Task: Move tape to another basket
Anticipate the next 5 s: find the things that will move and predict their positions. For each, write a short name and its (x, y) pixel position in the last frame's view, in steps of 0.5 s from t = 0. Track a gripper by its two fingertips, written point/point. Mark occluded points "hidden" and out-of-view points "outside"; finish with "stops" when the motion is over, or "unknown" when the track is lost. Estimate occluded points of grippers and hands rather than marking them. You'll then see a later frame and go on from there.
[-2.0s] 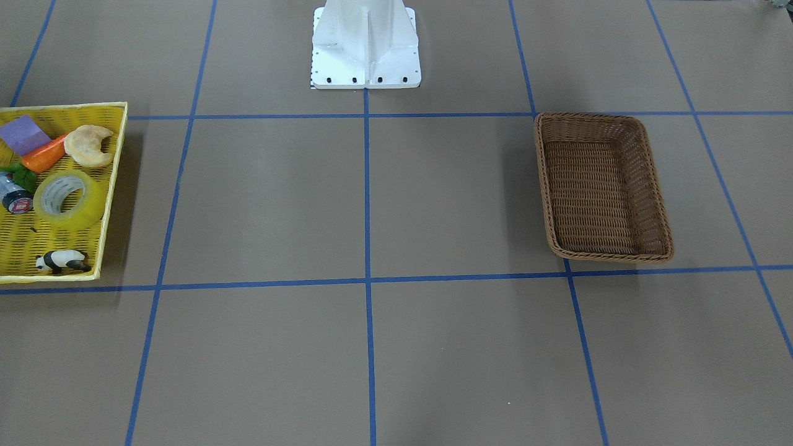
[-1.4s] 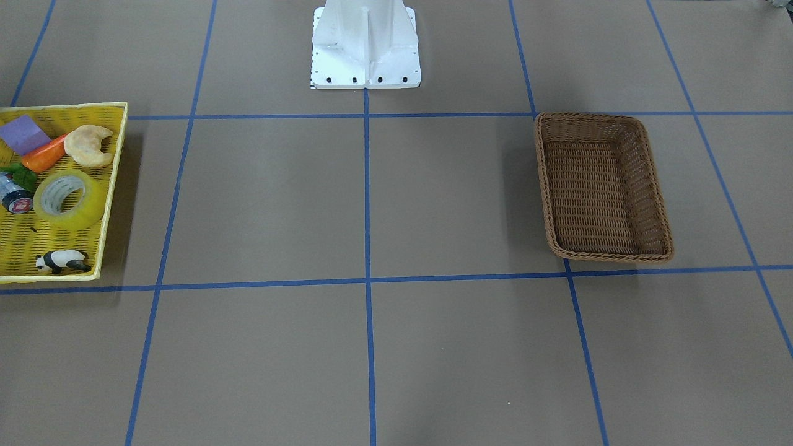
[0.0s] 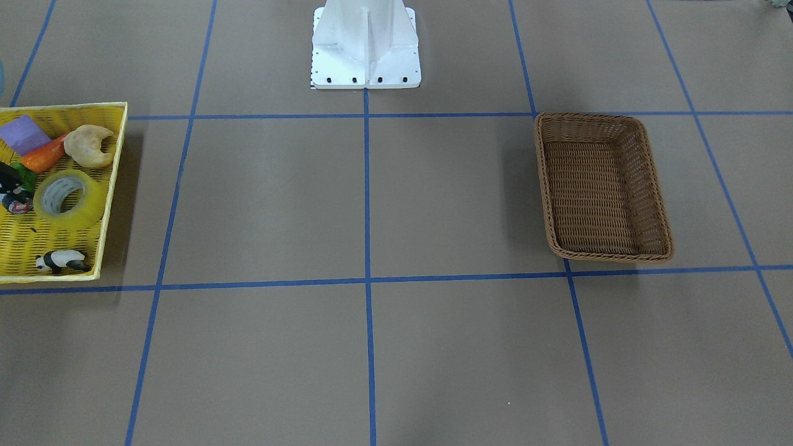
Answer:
yellow tape roll: (69, 199) (69, 199) (68, 199) (67, 199) (71, 205) (89, 222) (107, 239) (200, 248) (317, 254) (412, 258) (423, 251)
robot's left gripper: outside outside outside outside outside outside outside outside outside/(746, 193) (692, 250)/(649, 210) (631, 252)/(589, 214)
robot's right gripper: (28, 201)/outside (52, 195)/(6, 219) (62, 203)/(24, 225) (58, 217)/(45, 225) (36, 213)/(25, 220) (28, 232)/(15, 238) (108, 259)/(94, 265) (231, 268)/(218, 272) (334, 276)/(322, 280) (395, 266)/(383, 271) (410, 259)/(398, 264)

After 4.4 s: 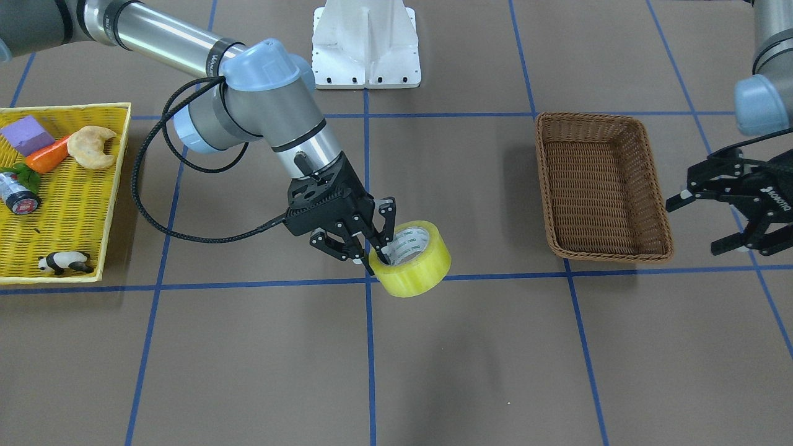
yellow tape roll: (410, 259) (421, 253) (432, 246) (441, 237) (448, 225) (456, 213) (464, 202) (469, 203) (474, 205) (492, 200) (523, 190)
robot's left gripper: (712, 248)/(668, 208) (640, 252)/(597, 214) (584, 252)/(541, 215) (536, 238)/(496, 197) (514, 232)/(475, 191) (503, 228)/(466, 189) (483, 220)/(461, 197) (486, 222)/(464, 199) (491, 223)/(469, 201) (504, 223)/(483, 202) (540, 216)/(521, 197)
robot's right gripper: (388, 269)/(375, 274) (409, 259)/(397, 265) (413, 256)/(401, 262) (419, 249)/(407, 254) (439, 222)/(428, 229) (444, 216)/(433, 223) (446, 211)/(425, 224) (433, 170)/(387, 203) (380, 202)/(331, 232) (228, 281)/(164, 302) (34, 305)/outside

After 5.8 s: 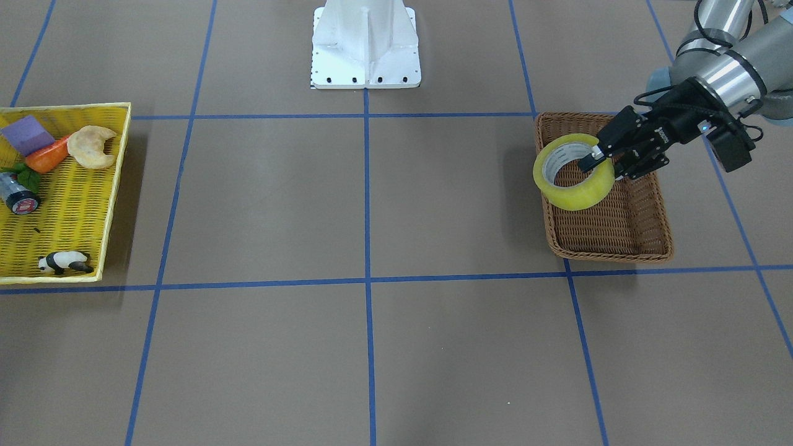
yellow tape roll: (574, 172) (595, 180) (616, 187) (615, 204) (614, 213) (619, 214) stops
robot's left gripper: (606, 181)/(593, 168) (629, 184)/(619, 174) (639, 197)/(629, 187) (646, 202)/(632, 187) (648, 202)/(630, 183) (666, 211)/(643, 188) (756, 230)/(713, 204) outside outside outside outside

